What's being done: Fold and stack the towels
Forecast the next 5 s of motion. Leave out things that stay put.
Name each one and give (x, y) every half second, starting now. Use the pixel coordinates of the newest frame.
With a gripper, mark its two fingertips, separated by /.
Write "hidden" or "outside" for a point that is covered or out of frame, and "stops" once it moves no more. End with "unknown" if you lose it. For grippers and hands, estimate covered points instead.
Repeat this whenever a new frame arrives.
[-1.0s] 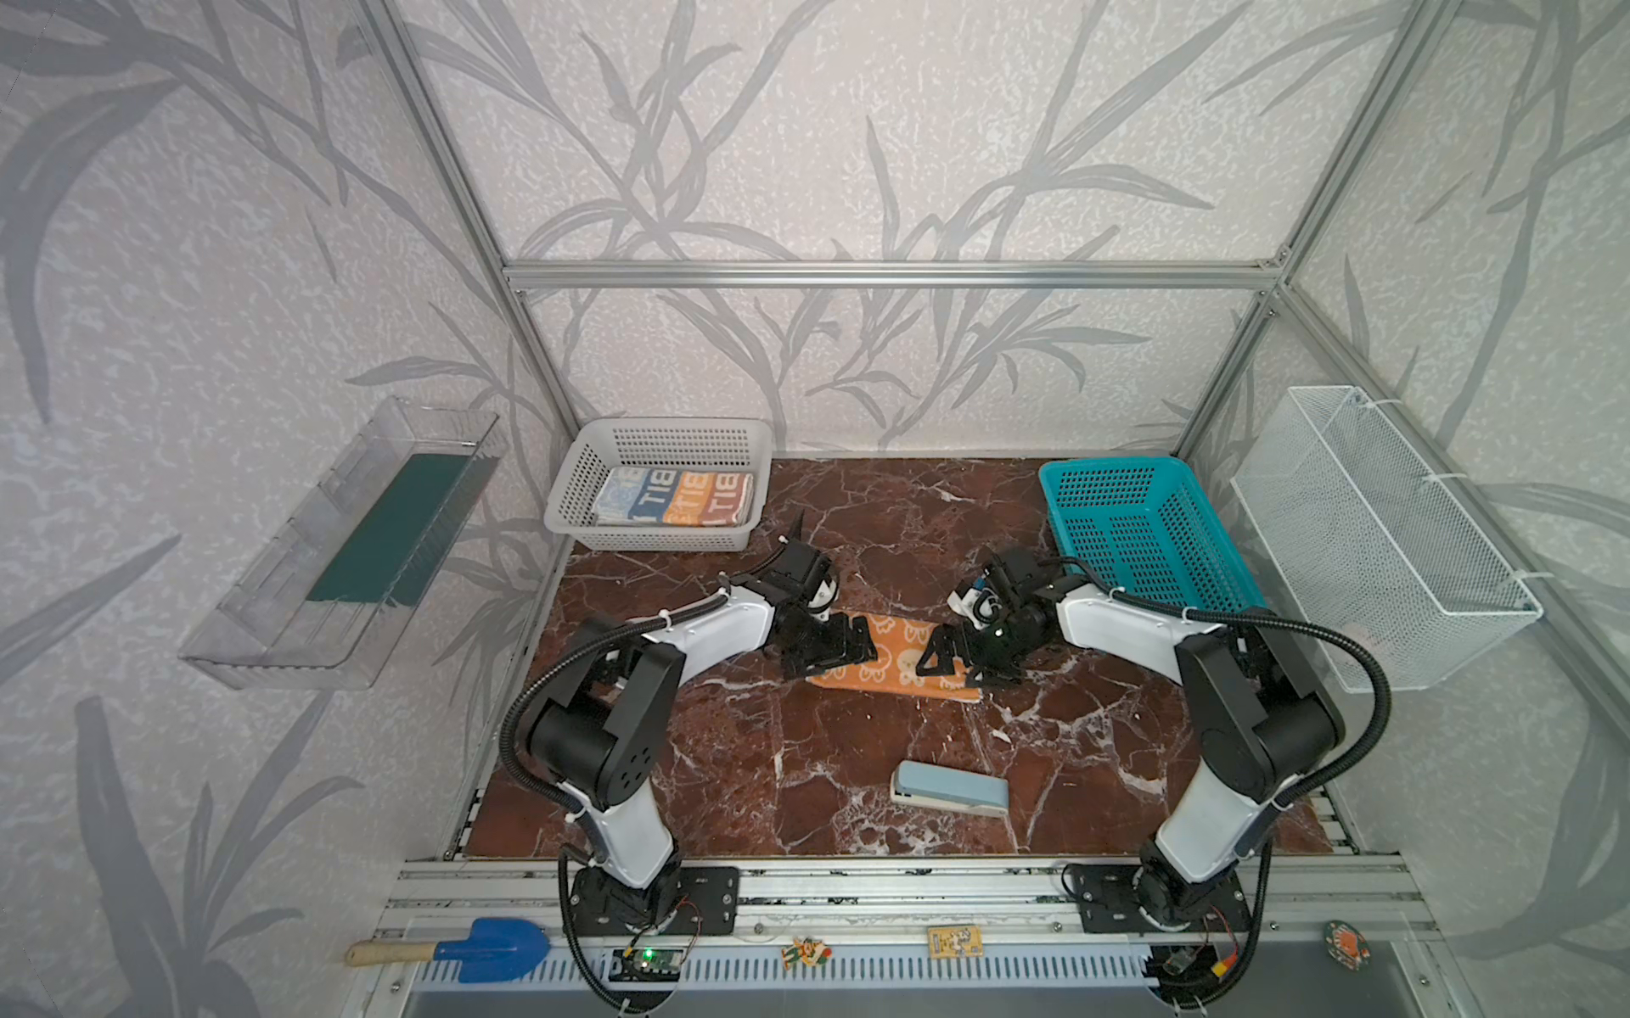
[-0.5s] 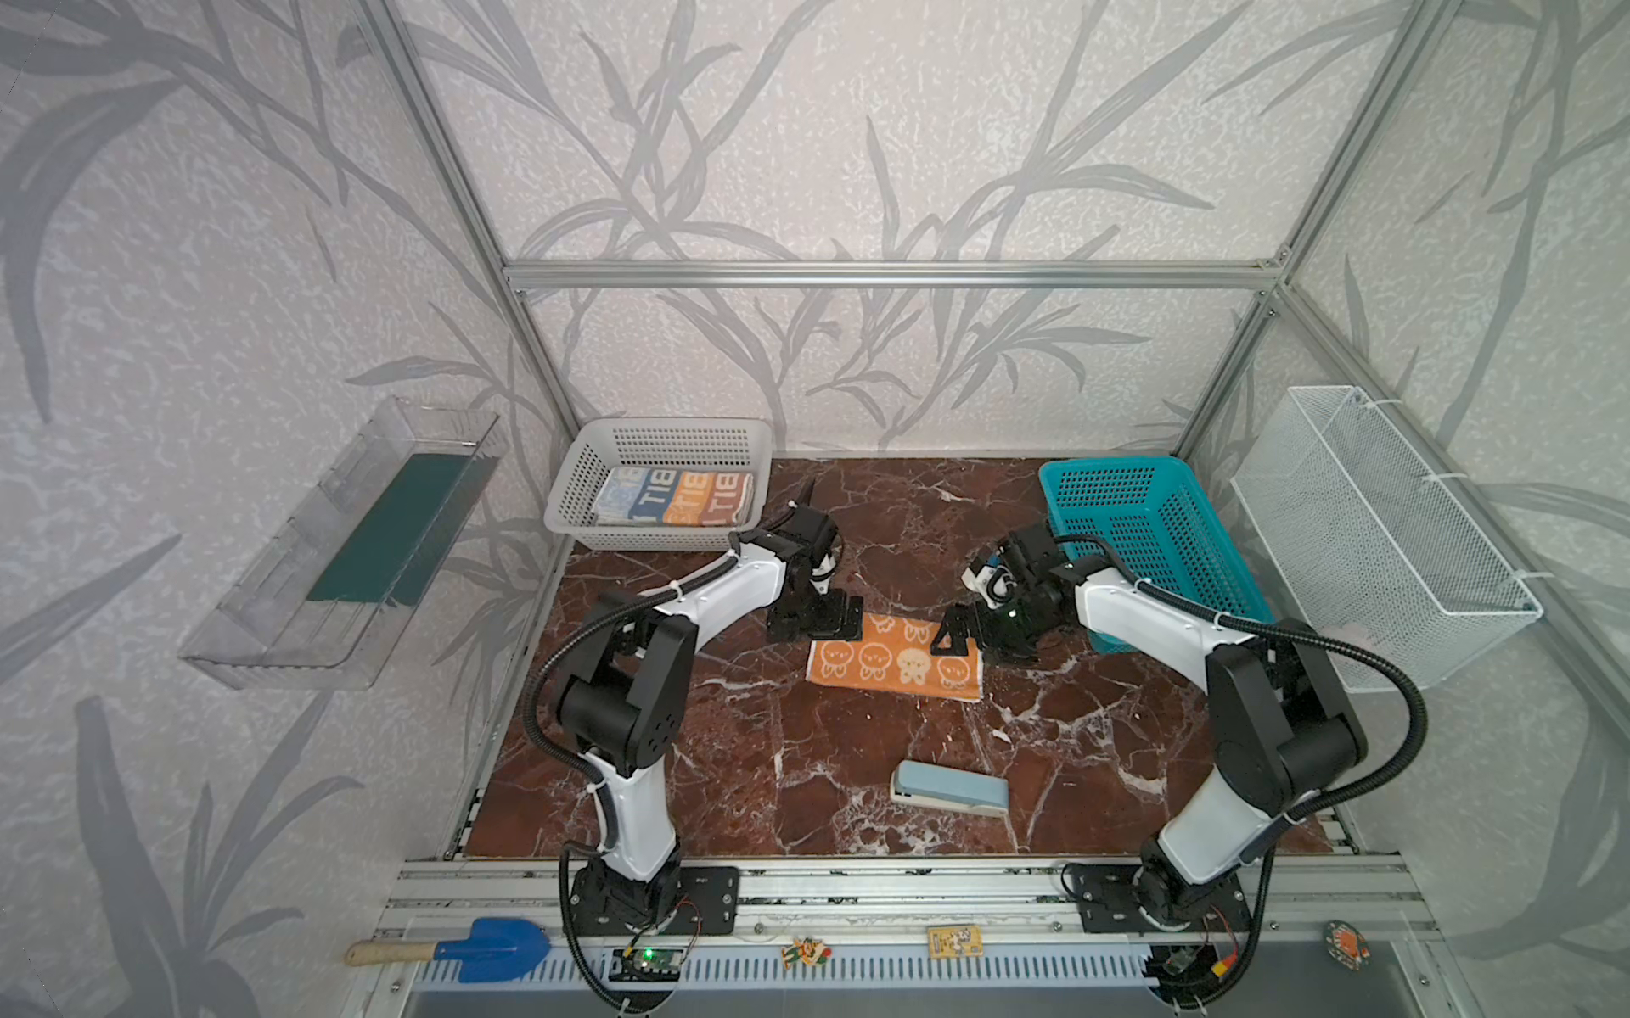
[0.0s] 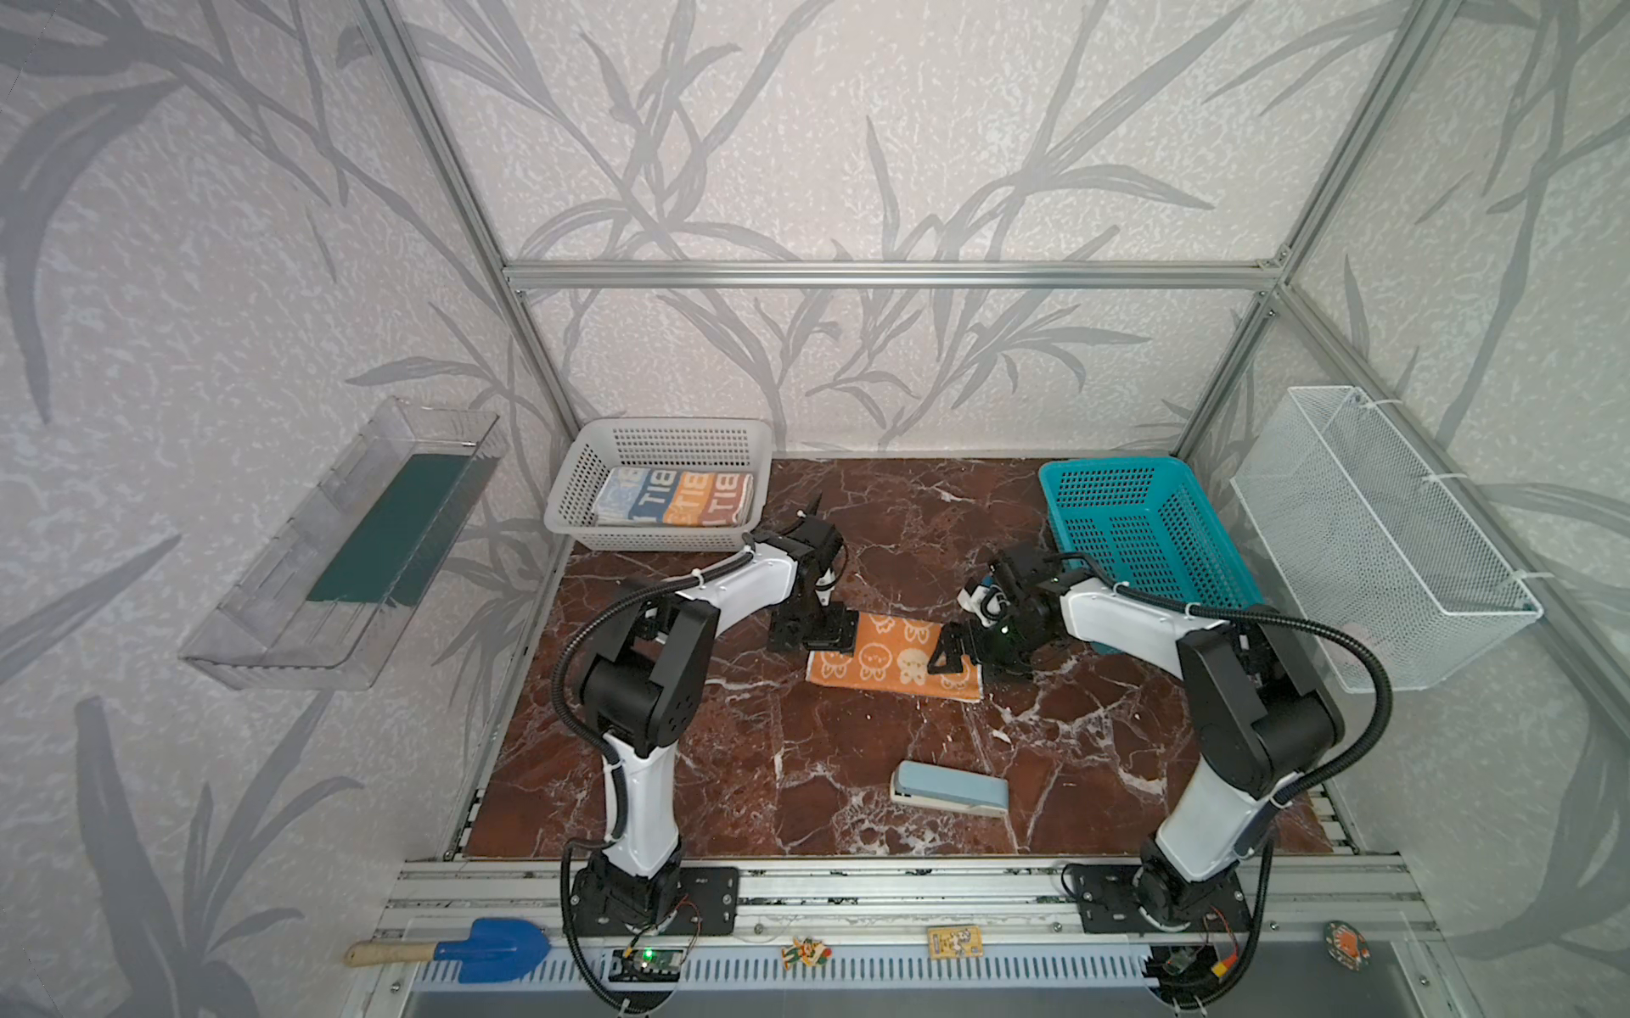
orange patterned towel: (896, 657) (886, 654) (876, 629) (807, 540) (777, 496) (722, 486) (698, 492) (689, 492) (682, 493) stops
robot's left gripper: (803, 655)/(854, 656) (826, 655)/(834, 656) (818, 610)/(820, 610) (771, 505)/(773, 505) (735, 459)/(737, 460) (661, 469)/(663, 470) (650, 472)/(652, 473) (639, 470)/(641, 470) (632, 473)/(634, 474) (631, 486)/(633, 486) (625, 484)/(626, 485)
robot's right gripper: (929, 672)/(978, 681) (911, 665)/(959, 675) (903, 622)/(953, 626) (872, 538)/(918, 536) (835, 513)/(880, 508) (812, 514)/(857, 508) (811, 521)/(856, 514) (811, 521)/(856, 516) (809, 526)/(854, 521) stops

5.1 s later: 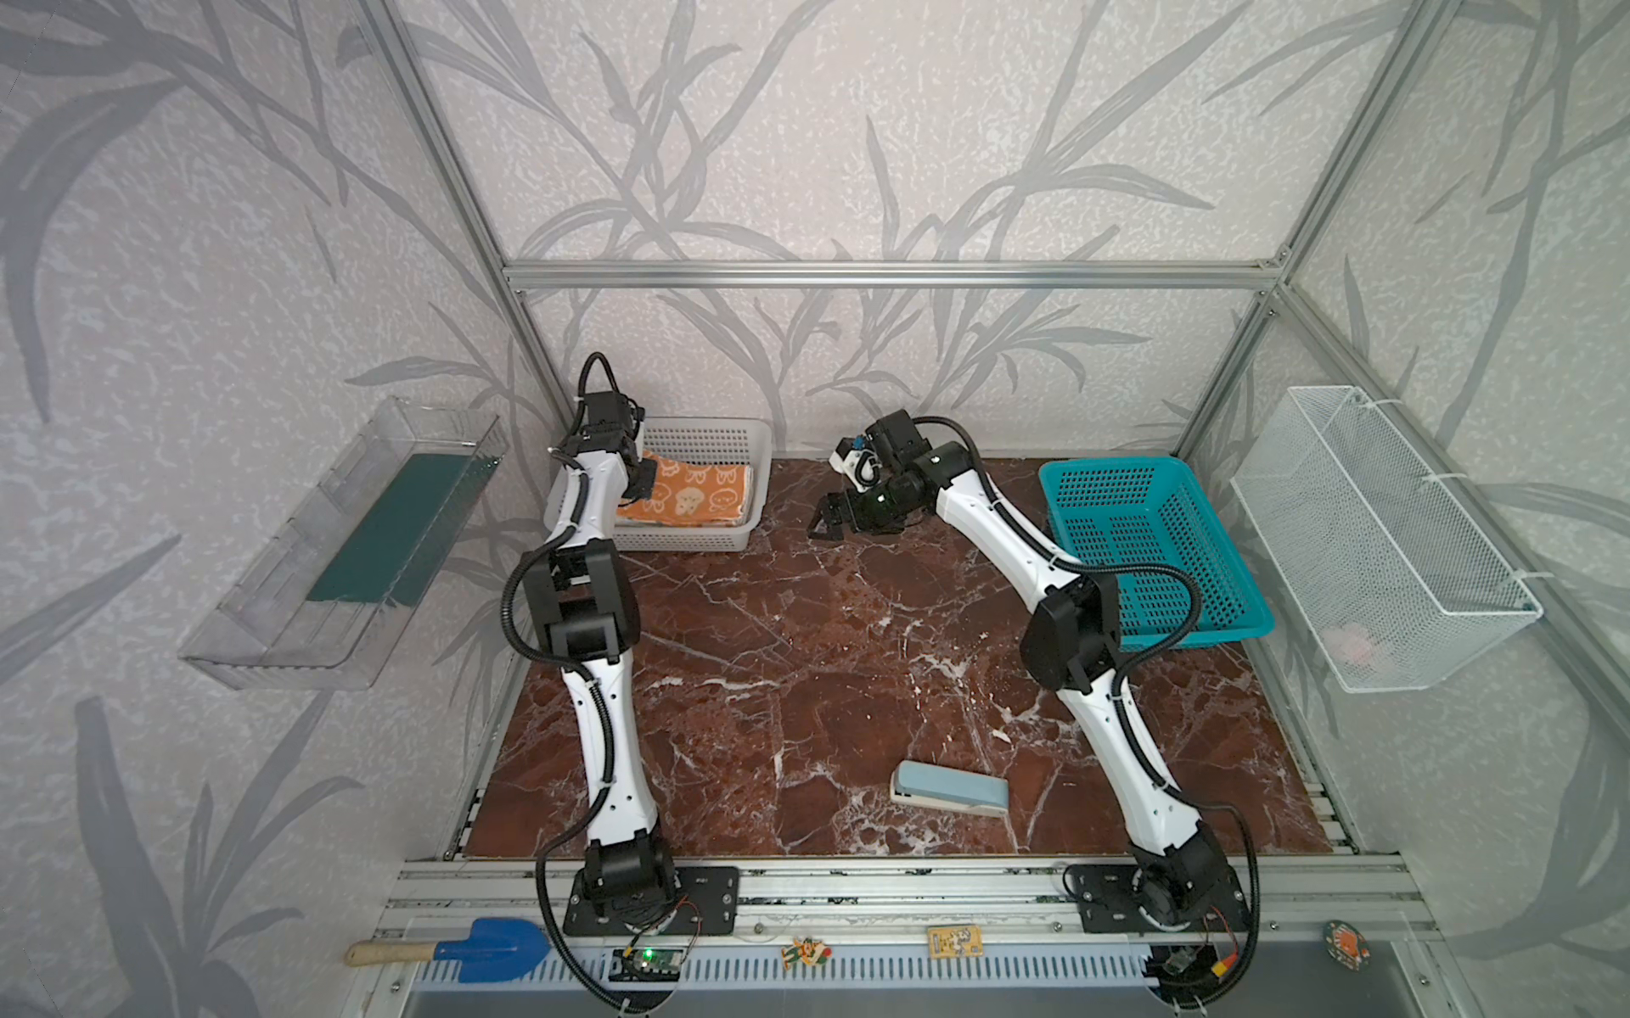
teal plastic basket: (1151, 550) (1151, 550) (1151, 550) (1151, 550) (1151, 550) (1118, 560) (975, 552) (948, 547) stops
robot's left gripper: (623, 483)/(625, 483) (592, 474)/(648, 483) (627, 420)/(690, 429) (654, 551)/(719, 546) (702, 575)/(764, 575) (721, 581)/(782, 586) (722, 583)/(784, 589) (718, 582)/(781, 588) (670, 591)/(736, 587) (620, 607)/(682, 592) (636, 605)/(697, 594)
robot's right gripper: (807, 534)/(851, 530) (807, 534)/(851, 529) (852, 513)/(901, 505) (1060, 562)/(1126, 567) (1066, 578)/(1113, 586) (1026, 595)/(1036, 597) (882, 586)/(892, 588) (834, 568)/(892, 577) (1047, 548)/(1113, 560) (1075, 618)/(1141, 620) (1052, 614)/(1114, 611)

